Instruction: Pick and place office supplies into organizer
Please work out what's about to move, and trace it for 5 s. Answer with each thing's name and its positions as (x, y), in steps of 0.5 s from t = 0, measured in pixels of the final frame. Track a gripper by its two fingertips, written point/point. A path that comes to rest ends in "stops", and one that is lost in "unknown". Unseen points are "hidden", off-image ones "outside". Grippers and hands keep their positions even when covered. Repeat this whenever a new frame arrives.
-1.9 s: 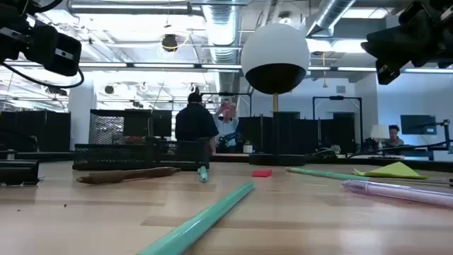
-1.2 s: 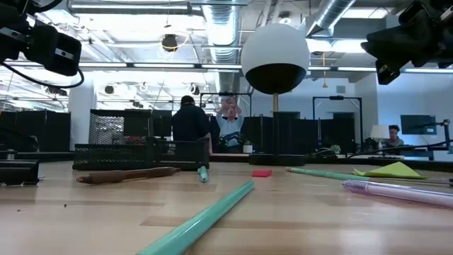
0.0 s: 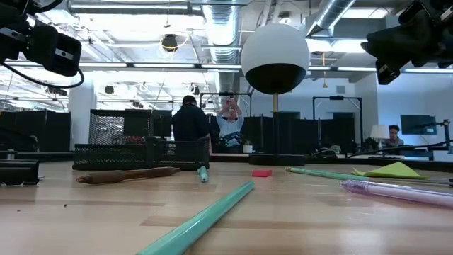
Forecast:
robot's left gripper: (49, 34)/(11, 17) (49, 34)/(11, 16) (49, 34)/(11, 17) (53, 34)/(17, 17) (58, 13)/outside (77, 31)/(52, 11) (87, 39)/(63, 22) (42, 94)/outside (47, 158)/(7, 151) (47, 161)/(8, 152) (42, 179)/(2, 173)
robot's right gripper: (366, 39)/(361, 45) (366, 39)/(361, 45) (366, 39)/(361, 45) (366, 39)/(361, 45) (366, 39)/(361, 45) (366, 35)/(361, 41) outside/(367, 1) (353, 30)/(348, 36) (345, 57)/(341, 64) (343, 70)/(339, 76) (343, 71)/(339, 77)

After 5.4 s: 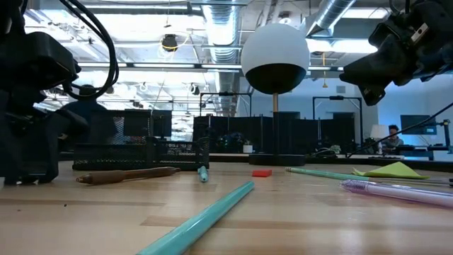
large black binder clip: (21, 173) (36, 172) (51, 171) (72, 156) (95, 138) (118, 120) (122, 130) (125, 140) (129, 145) stops
robot's left gripper: (57, 182)/(24, 180) (62, 178)/(50, 178) (69, 170)/(65, 170) (84, 165)/(82, 165) (110, 135)/(109, 135) (128, 117)/(129, 117) (125, 126)/(125, 126) (120, 133)/(123, 134) (125, 133)/(127, 132) (49, 125)/(43, 117) outside

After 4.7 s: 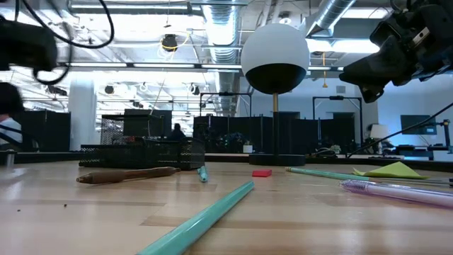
small black binder clip: hidden hidden hidden hidden (28, 169) (28, 169) (28, 169) (32, 169) (48, 168) (65, 159) (70, 164)
robot's left gripper: outside outside outside outside (47, 159)/(46, 159) (46, 158)/(37, 159) (43, 160)/(22, 164) (41, 177)/(20, 185) (40, 179)/(33, 182) (60, 158)/(57, 159) (84, 135)/(82, 137)

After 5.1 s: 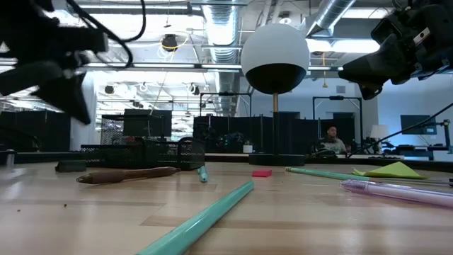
small black binder clip: (71, 166) (71, 166) (71, 166) (70, 166) (69, 166) (67, 164) (92, 142) (114, 130) (124, 132) (133, 134) hidden
robot's left gripper: (93, 122)/(93, 122) (71, 131)/(67, 132) (84, 133)/(50, 141) (94, 146)/(58, 151) (86, 171)/(48, 178) (76, 173)/(54, 176) (107, 137)/(89, 141) (123, 129)/(108, 134) (137, 130)/(119, 138) (144, 123)/(127, 131) (220, 104)/(211, 105)

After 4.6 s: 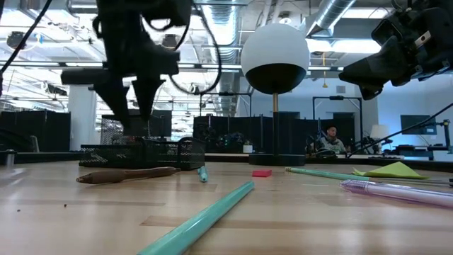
red eraser: (262, 173) (262, 173) (262, 173) (258, 173) (251, 172) (257, 171) (264, 170) (268, 174) stops
robot's left gripper: (148, 120)/(130, 127) (231, 100)/(231, 97) (263, 121)/(277, 113) (261, 165)/(280, 169) (252, 171)/(271, 175) (244, 180)/(252, 183) (249, 186)/(249, 186) (252, 178)/(256, 182) (272, 171)/(265, 185) (274, 172)/(265, 178) (274, 168)/(262, 178)

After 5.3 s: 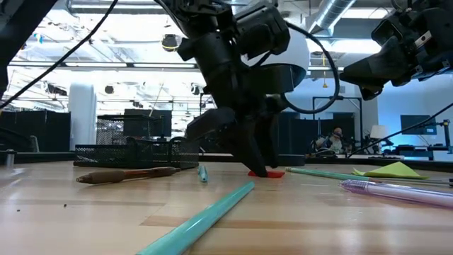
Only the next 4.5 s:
red eraser: (267, 174) (267, 174) (266, 174) (256, 174) (247, 174) (200, 140) (136, 115) (121, 121) (118, 134) (115, 144)
robot's left gripper: (274, 169)/(262, 177) (273, 181)/(263, 187) (264, 188)/(261, 190) (257, 174)/(255, 175) (253, 174)/(251, 175) (213, 136)/(211, 137) (138, 107)/(136, 108) (108, 136)/(106, 139) (118, 137)/(116, 140) (124, 137)/(120, 144)

